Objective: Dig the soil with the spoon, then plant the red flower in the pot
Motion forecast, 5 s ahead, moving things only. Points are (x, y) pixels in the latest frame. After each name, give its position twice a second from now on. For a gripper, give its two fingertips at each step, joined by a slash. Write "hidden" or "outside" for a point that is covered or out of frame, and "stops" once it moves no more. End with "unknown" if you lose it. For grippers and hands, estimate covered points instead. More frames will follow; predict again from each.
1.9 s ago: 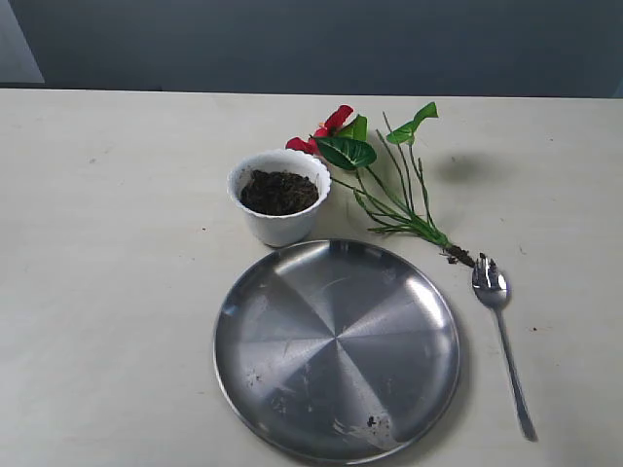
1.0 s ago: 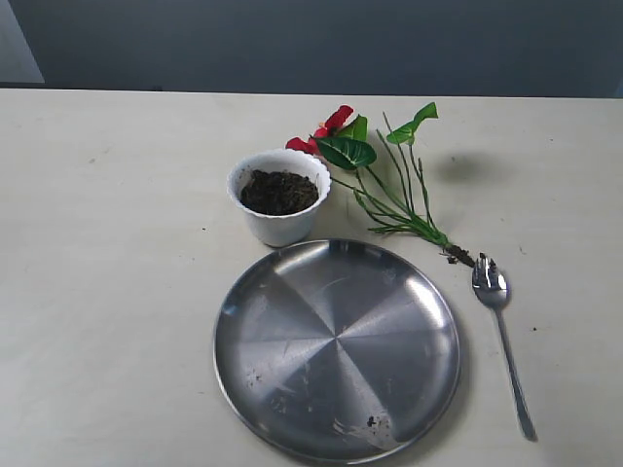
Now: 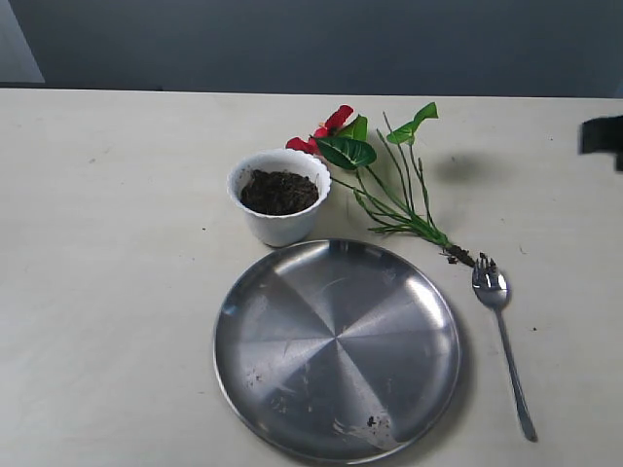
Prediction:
metal spoon: (504, 341) (504, 341) (504, 341) (504, 341) (499, 341) (510, 319) (526, 291) (460, 312) hidden hidden (376, 177)
robot's right gripper: outside (518, 291)/(518, 291) (489, 317)/(514, 312) (482, 321)/(506, 316) (485, 334)/(501, 332) (497, 338)/(500, 337) (509, 273)/(512, 272) (444, 302)/(447, 298) (470, 304)/(471, 300) (424, 266)/(425, 261) (360, 174)/(359, 170)

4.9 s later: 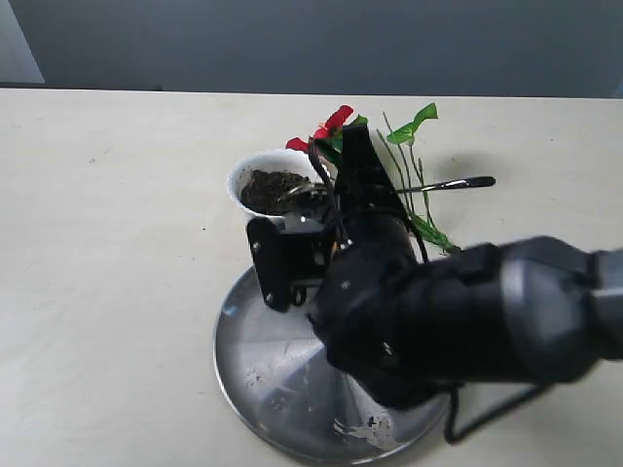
metal spoon: (382, 194) (355, 110) hidden hidden hidden hidden (339, 225) (335, 280) (333, 321) (334, 326) (335, 330)
robot's right gripper: (364, 196)/(364, 193) (340, 118)/(339, 114) (318, 174)/(317, 172) (321, 180)/(320, 177) (304, 162)/(304, 159) (309, 166)/(309, 163) (320, 212)/(322, 209) (310, 289)/(312, 286) (314, 311)/(316, 306) (337, 316)/(349, 290) (399, 180)/(418, 160)

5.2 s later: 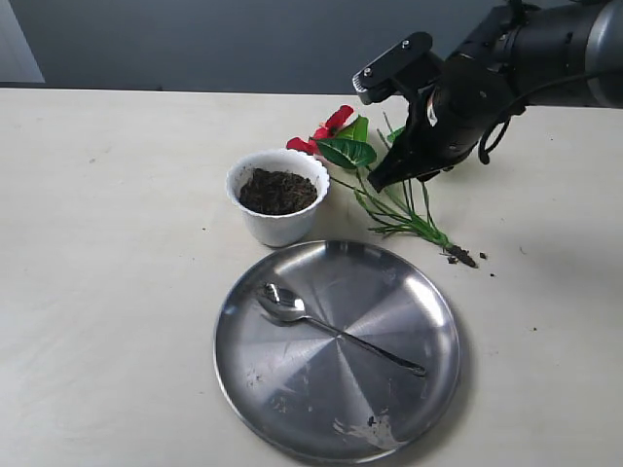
red flower with green leaves: (378, 175) (378, 175) (379, 177) (381, 103) (384, 29) (340, 46) (296, 64) (269, 83) (255, 82) (245, 79) (234, 81)
robot's right gripper: (406, 168)/(428, 152) (393, 186)/(429, 161) (398, 209)/(434, 191) (411, 167)/(414, 166) (383, 63)/(387, 63) (292, 66)/(296, 66) (274, 122)/(277, 121) (279, 149)/(282, 148) (272, 136)/(275, 134) (268, 123)/(271, 121) (250, 140)/(253, 138)

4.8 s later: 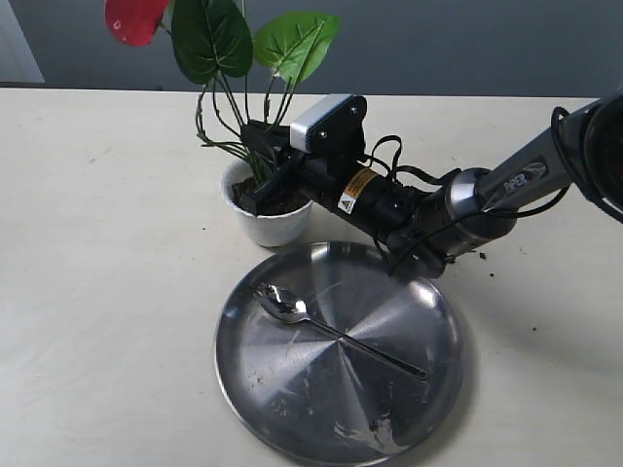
red flower with green leaves: (234, 78) (236, 85) (237, 91) (243, 91) (255, 89) (255, 88) (256, 88) (258, 89) (245, 93) stops
robot's right gripper: (250, 128)/(253, 127) (249, 146)/(252, 145) (256, 155)/(258, 153) (261, 158)/(263, 156) (267, 158)/(269, 156) (266, 160)/(268, 158) (267, 184)/(280, 173) (268, 185)/(281, 174) (270, 177)/(283, 166) (289, 166)/(303, 156) (346, 139)/(346, 139)

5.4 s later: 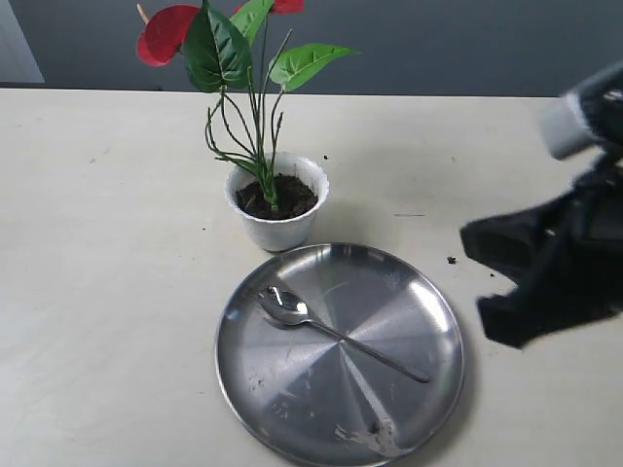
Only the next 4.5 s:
robot's right gripper: (460, 235)/(460, 235) outside outside outside outside outside stops

